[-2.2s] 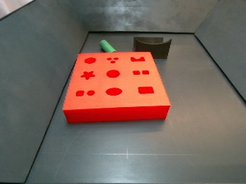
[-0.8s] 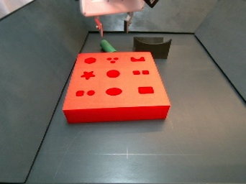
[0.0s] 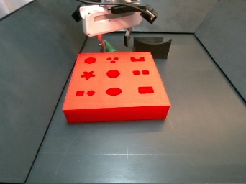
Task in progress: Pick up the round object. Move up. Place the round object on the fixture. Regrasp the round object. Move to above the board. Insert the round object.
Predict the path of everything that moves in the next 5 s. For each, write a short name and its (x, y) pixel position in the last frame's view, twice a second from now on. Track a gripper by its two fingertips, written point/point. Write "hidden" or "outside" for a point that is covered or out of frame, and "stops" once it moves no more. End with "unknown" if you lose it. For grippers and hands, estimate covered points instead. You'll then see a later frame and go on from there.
green cylinder: (108, 47) (108, 47) (108, 47) (108, 47) (108, 47) (108, 46) (109, 39) (109, 28) (111, 20) (113, 13) (118, 11)
gripper: (126, 47)/(107, 53) (123, 49)/(104, 55) (120, 49)/(102, 54) (115, 50)/(107, 52) (113, 50)/(105, 52) (113, 49)/(105, 51) (114, 39)/(105, 41) (114, 28)/(105, 30) (114, 14)/(104, 16) (114, 4)/(103, 5) (125, 14)/(114, 14)

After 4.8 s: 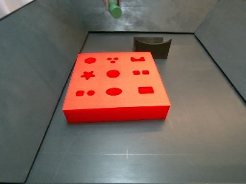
green cylinder: (114, 9) (125, 15) (134, 17) (150, 6) (157, 6) (155, 17) (154, 28) (153, 36) (152, 39) stops
gripper: (121, 11)/(110, 12) (131, 17)/(120, 17) (140, 19)/(129, 20) (156, 7)/(144, 7) (163, 5)/(151, 6) (163, 6)/(151, 6) (160, 26)/(149, 25) (159, 42)/(149, 42) (163, 43)/(144, 42) (169, 29)/(145, 29) (173, 12)/(147, 12)

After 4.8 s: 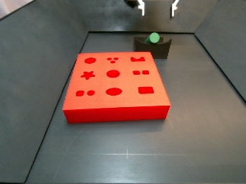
gripper: (171, 18)/(146, 18) (176, 4)/(148, 3) (177, 2)/outside (175, 2)/outside (174, 0)/outside outside outside outside (167, 5)/(141, 3) (163, 24)/(140, 23) (161, 38)/(139, 38)

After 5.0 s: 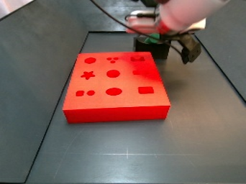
green cylinder: (151, 40) (151, 40) (152, 36) (151, 24) (150, 11) (149, 0) hidden hidden hidden (126, 0) (125, 5)
gripper: (161, 38)/(139, 38) (161, 41)/(140, 41) (157, 38)/(147, 38) (159, 22)/(148, 22) (161, 1)/(149, 1) outside outside outside outside outside (135, 0)/outside

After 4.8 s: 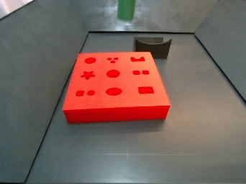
green cylinder: (126, 1) (122, 12) (117, 24) (113, 36) (113, 48) (110, 55) (111, 56) (113, 59) (114, 64) (113, 69) (112, 72)
gripper: outside (132, 9)/(112, 7) (126, 24)/(108, 22) (124, 33)/(107, 32) (122, 46)/(107, 45) (119, 52)/(104, 51) (119, 54)/(104, 52) (123, 57)/(108, 56) (121, 61)/(107, 60) (122, 67)/(108, 66) (120, 70)/(106, 69)

